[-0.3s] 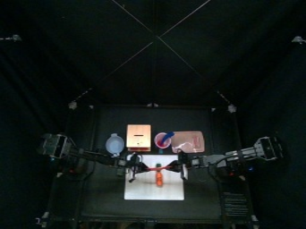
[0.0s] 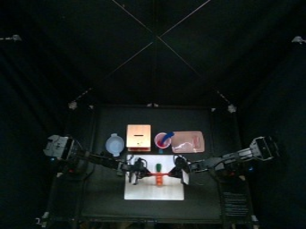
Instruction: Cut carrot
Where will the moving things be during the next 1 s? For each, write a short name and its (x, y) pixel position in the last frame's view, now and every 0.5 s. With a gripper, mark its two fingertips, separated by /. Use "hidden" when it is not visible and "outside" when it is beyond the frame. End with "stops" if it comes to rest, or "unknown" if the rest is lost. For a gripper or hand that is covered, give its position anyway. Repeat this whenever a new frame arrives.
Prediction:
robot's left gripper: (150, 172)/(149, 176) (154, 177)/(153, 182) (155, 178)/(154, 182)

